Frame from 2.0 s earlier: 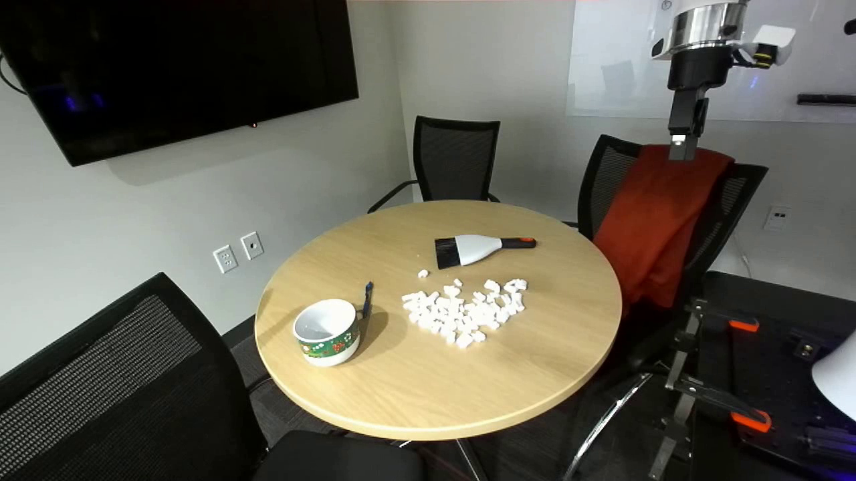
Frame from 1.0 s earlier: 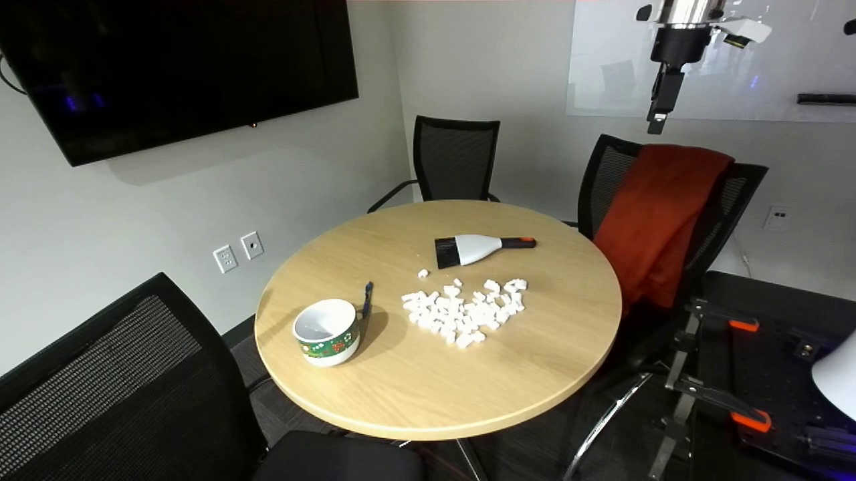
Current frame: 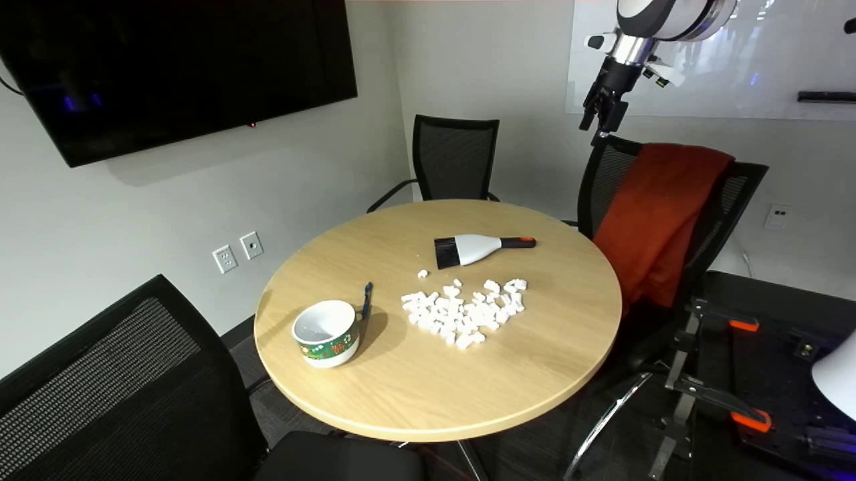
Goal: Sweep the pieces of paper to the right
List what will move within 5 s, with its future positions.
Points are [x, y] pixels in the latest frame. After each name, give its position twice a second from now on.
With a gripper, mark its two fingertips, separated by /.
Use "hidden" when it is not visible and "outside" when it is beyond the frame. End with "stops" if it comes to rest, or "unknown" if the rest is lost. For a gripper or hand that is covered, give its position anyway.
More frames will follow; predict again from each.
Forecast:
gripper: [584, 130]/[595, 146] [582, 131]/[593, 147] [546, 166]/[556, 181] [521, 203]/[527, 217] [517, 207]/[522, 221] [510, 210]/[515, 225] [505, 222]/[511, 239] [507, 230]/[514, 247] [506, 238]/[514, 255] stops

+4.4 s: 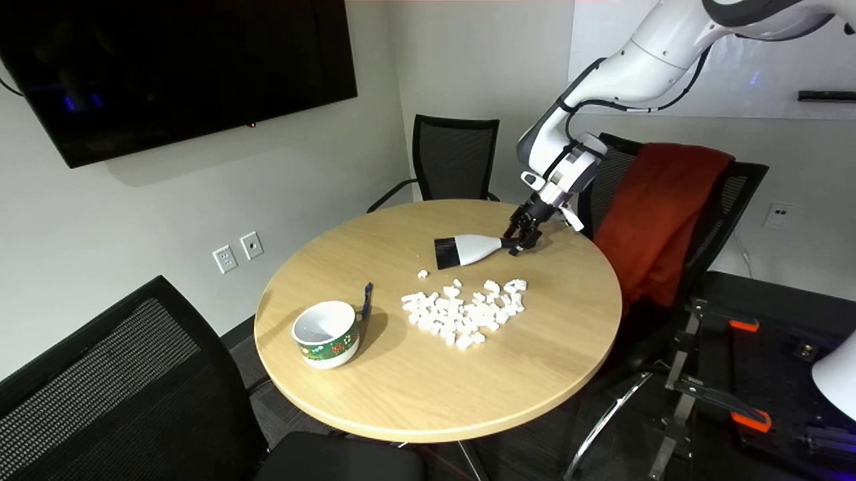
white and black hand brush: [479, 249] [480, 249] [479, 249] [477, 246] [466, 248] [454, 258] [444, 277] [445, 285] [449, 287] [459, 279] [473, 264]
gripper: [508, 238]/[514, 255] [507, 244]/[510, 252] [506, 245]/[509, 252] [507, 233]/[512, 241] [500, 223]/[506, 232] [481, 229]/[491, 237] [467, 243]/[478, 249] [465, 246]/[478, 252] [468, 251]/[481, 257] [481, 250]/[492, 255] [496, 239]/[506, 245]

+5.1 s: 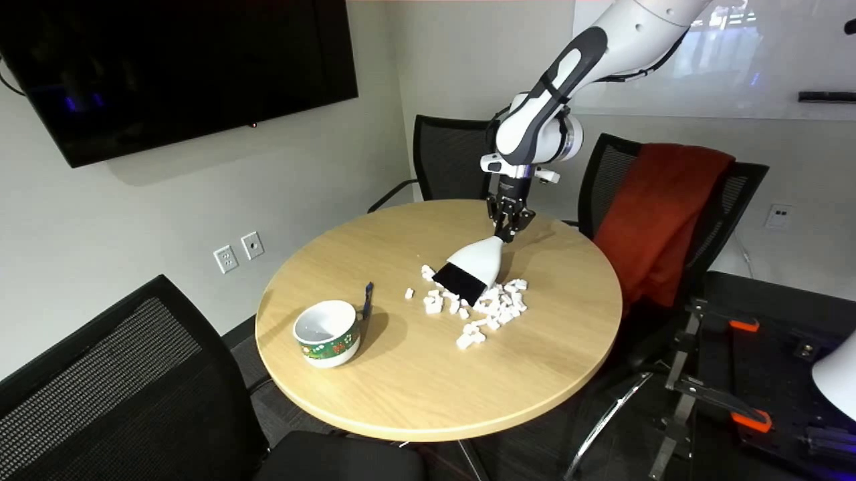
white and black hand brush: [476, 261] [470, 256] [457, 269] [454, 306] [461, 303] [480, 274] [496, 255] [495, 244] [463, 244] [432, 240] [423, 243]
pile of white paper pieces: [473, 303] [473, 303] [473, 303] [473, 302] [474, 301] [475, 292] [485, 286] stops
gripper: [498, 236]/[508, 241] [490, 226]/[501, 230] [473, 234]/[486, 238] [461, 266]/[475, 269] [465, 268]/[479, 270] [483, 238]/[497, 240] [503, 222]/[516, 225] [504, 211]/[516, 213] [475, 210]/[488, 214] [448, 205]/[461, 209] [440, 208]/[452, 211]

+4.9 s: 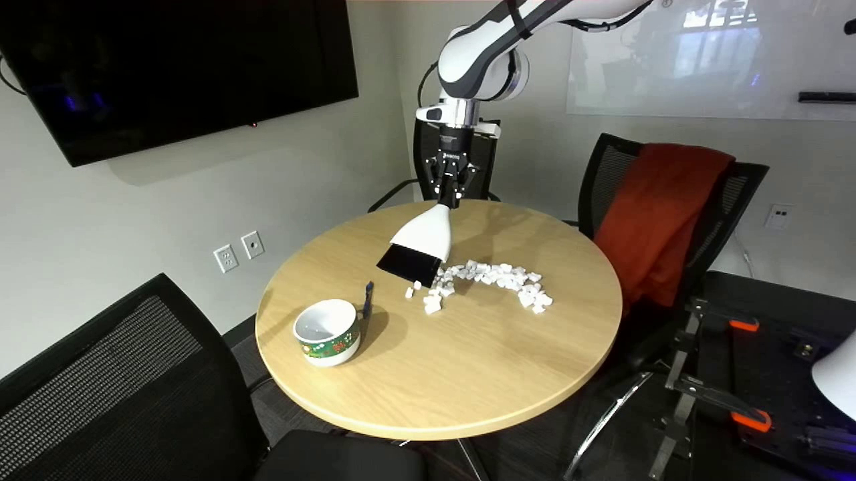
white and black hand brush: [423, 237] [426, 259] [433, 274] [453, 256] [474, 238] [479, 229] [472, 253] [455, 300] [451, 319] [454, 323] [456, 326]
pile of white paper pieces: [488, 283] [488, 283] [488, 283] [496, 281] [506, 279] stops
gripper: [441, 204]/[453, 208] [443, 226]/[455, 229] [448, 238]/[459, 241] [466, 227]/[477, 230] [495, 208]/[504, 211] [501, 196]/[511, 199] [482, 213]/[495, 216] [453, 264]/[468, 267] [451, 284]/[467, 287] [454, 297]/[468, 299] [445, 299]/[475, 302]

